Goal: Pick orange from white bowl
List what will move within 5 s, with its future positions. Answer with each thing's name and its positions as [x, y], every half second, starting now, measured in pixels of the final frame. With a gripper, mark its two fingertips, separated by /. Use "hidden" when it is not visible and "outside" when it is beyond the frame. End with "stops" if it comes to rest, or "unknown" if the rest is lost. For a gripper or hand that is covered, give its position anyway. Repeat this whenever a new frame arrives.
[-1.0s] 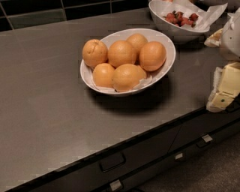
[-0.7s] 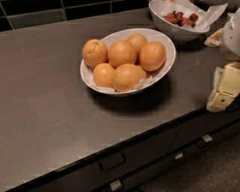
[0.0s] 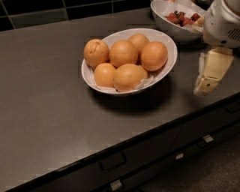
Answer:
robot gripper: [199, 93]/[191, 30] [186, 78]/[175, 17] [177, 68]/[166, 9] [174, 66]/[164, 13] [170, 63]/[162, 18] [168, 64]/[160, 24] [165, 65]/[157, 28] [162, 66]/[154, 31] [160, 66]/[153, 34] [158, 67]/[152, 36] [157, 67]/[150, 38]

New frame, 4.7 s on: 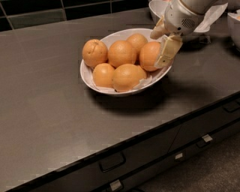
robot gripper: [158, 67]/[151, 37] [156, 68]/[150, 38] [155, 68]/[149, 39] [153, 69]/[147, 41] [153, 71]/[147, 42] [151, 71]/[146, 42] [151, 71]/[146, 42] [150, 70]/[145, 43] [149, 69]/[145, 45] stops

